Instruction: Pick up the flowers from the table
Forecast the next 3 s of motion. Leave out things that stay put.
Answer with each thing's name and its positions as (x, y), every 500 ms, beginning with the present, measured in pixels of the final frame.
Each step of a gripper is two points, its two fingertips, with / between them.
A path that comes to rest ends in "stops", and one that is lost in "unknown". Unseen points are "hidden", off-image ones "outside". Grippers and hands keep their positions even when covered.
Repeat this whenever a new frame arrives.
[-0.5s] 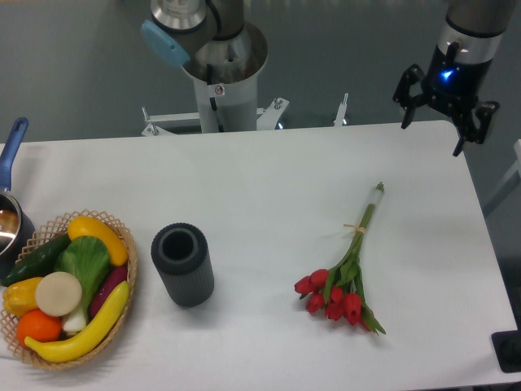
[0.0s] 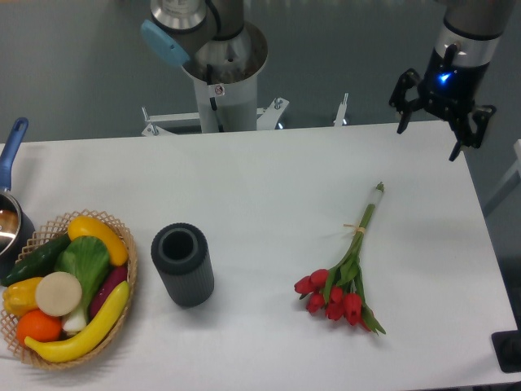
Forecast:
bouquet of red tulips: (348, 273) (348, 273) (348, 273) (348, 273) (348, 273) (351, 275) (360, 275)
black two-finger gripper: (399, 133)/(451, 160) (375, 169)/(424, 196) (352, 206)/(396, 232) (336, 236)/(377, 260) (331, 251)/(368, 273) (342, 259)/(363, 271) (358, 259)/(371, 266)

